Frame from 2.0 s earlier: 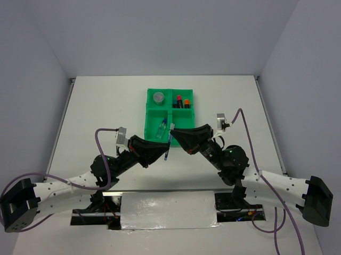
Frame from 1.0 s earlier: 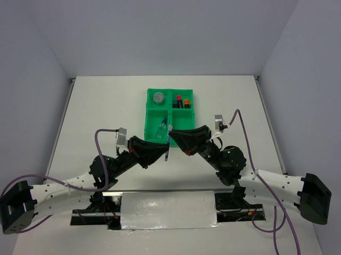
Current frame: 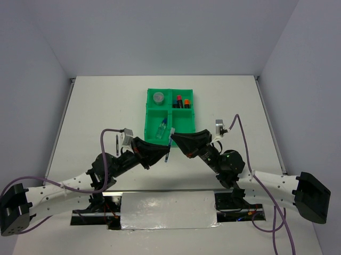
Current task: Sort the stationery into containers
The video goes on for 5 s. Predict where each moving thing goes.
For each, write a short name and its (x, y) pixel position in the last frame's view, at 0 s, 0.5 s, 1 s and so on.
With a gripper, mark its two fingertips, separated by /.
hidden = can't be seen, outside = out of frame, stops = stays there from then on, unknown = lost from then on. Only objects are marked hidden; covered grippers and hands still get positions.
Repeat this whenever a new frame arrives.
blue pen: (169, 146) (169, 146) (169, 146) (169, 147) (169, 146) (169, 145) (164, 138) (163, 139) (166, 142) stops
clear cap of the blue pen: (172, 132) (173, 132) (174, 133) (174, 134) (175, 134) (174, 132) (167, 125) (165, 127) (168, 130) stops
robot's left gripper: (167, 146)/(168, 147) (168, 146)/(168, 147) (167, 145)/(168, 147) (167, 146)/(168, 147) (167, 145)/(167, 147) (166, 143)/(167, 145) (162, 138)/(163, 140) (161, 140)/(162, 142) (164, 144)/(165, 146) (167, 143)/(169, 151) (171, 148)/(171, 149)
robot's right gripper: (171, 135)/(171, 134) (172, 136)/(172, 135) (172, 136)/(173, 135) (172, 137)/(172, 136) (173, 138)/(173, 137) (172, 135)/(172, 134) (165, 148)/(168, 143) (164, 148)/(167, 140) (163, 142)/(164, 139) (163, 141)/(163, 140) (160, 146)/(162, 139)

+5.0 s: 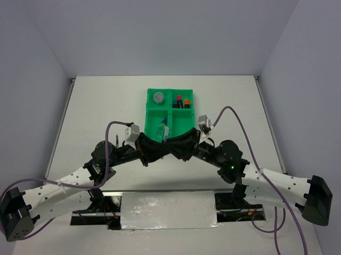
robot's right gripper: (161, 143)/(162, 140) (160, 145)/(166, 127) (158, 135)/(166, 122) (160, 130)/(162, 128) (162, 132)/(163, 130) (160, 133)/(161, 131) (161, 134)/(161, 132) (159, 132)/(160, 130) (157, 132)/(158, 130) stops

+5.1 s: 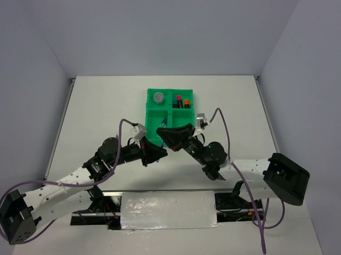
blue pen: (162, 147) (166, 133) (176, 116) (183, 120) (183, 127) stops
clear cap of the blue pen: hidden (169, 118) (177, 107) (185, 111) (183, 119) stops
robot's left gripper: (166, 150)/(167, 151) (167, 139)/(168, 140) (181, 120)/(182, 120) (183, 127)/(185, 127) (179, 124)/(190, 126) (160, 109)/(178, 109) (105, 134)/(124, 127) (109, 152)/(125, 146) (110, 148)/(124, 143) (113, 149)/(119, 147) (118, 148)/(118, 148)
robot's right gripper: (156, 132)/(157, 130) (165, 129)/(172, 121) (197, 119)/(212, 116) (208, 128)/(224, 126) (205, 131)/(222, 127) (198, 130)/(216, 128) (200, 134)/(218, 134) (201, 133)/(218, 133) (200, 133)/(217, 132) (200, 133)/(216, 130) (198, 135)/(213, 132)

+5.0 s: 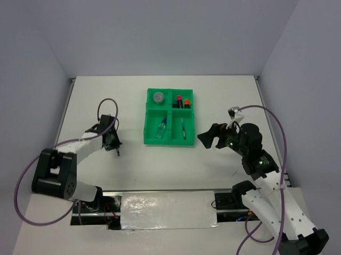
dark purple pen: (117, 146) (120, 137) (132, 142) (132, 142) (133, 142) (135, 144) (137, 146) stops
robot's left gripper: (118, 148)/(118, 148) (122, 139)/(122, 139) (133, 143)/(133, 143) (133, 144)/(134, 144) (133, 144)/(133, 144) (134, 144)/(134, 144) (137, 147)/(137, 147) stops
robot's right gripper: (198, 135)/(213, 132) (204, 137)/(221, 139) (207, 136)/(220, 136) (212, 136)/(226, 146) (219, 129)/(219, 146) (215, 132)/(213, 150) (216, 135)/(214, 151) (223, 115)/(229, 131) (209, 139)/(223, 140) (208, 142)/(216, 142) (209, 145)/(215, 145)

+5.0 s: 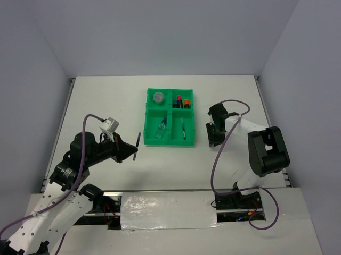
small translucent pen cap: (213, 147) (210, 147) (205, 145) (203, 146) (206, 148) (207, 148) (207, 148) (207, 148) hidden (207, 148) (208, 141)
robot's right gripper: (210, 145)/(214, 145) (211, 144)/(212, 145) (207, 144)/(208, 146) (206, 146)/(206, 148) (210, 139)/(209, 151) (212, 115)/(217, 132) (196, 129)/(209, 117) (205, 149)/(210, 133) (204, 151)/(207, 139) (204, 150)/(207, 142) (205, 146)/(205, 144)

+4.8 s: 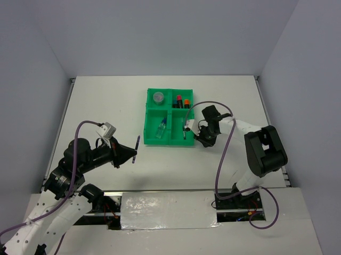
dark purple pen: (136, 149) (135, 150) (150, 147) (169, 147) (180, 145) (184, 146) stops
small translucent pen cap: (206, 147) (210, 134) (209, 126) (206, 118) (193, 128) (191, 129) (191, 128) (190, 130) (188, 132) stops
robot's left gripper: (136, 151)/(136, 151) (136, 151)/(136, 151) (136, 150)/(136, 150) (170, 150)/(170, 150) (180, 147)/(180, 147) (183, 149)/(183, 149) stops
robot's right gripper: (205, 146)/(205, 144) (207, 132)/(208, 130) (211, 109)/(214, 110) (207, 114)/(208, 115) (194, 124)/(195, 124) (192, 124)/(193, 124) (192, 123)/(194, 123) (191, 124)/(192, 124) (189, 128)/(190, 128) (186, 132)/(187, 131) (187, 131)/(188, 130)

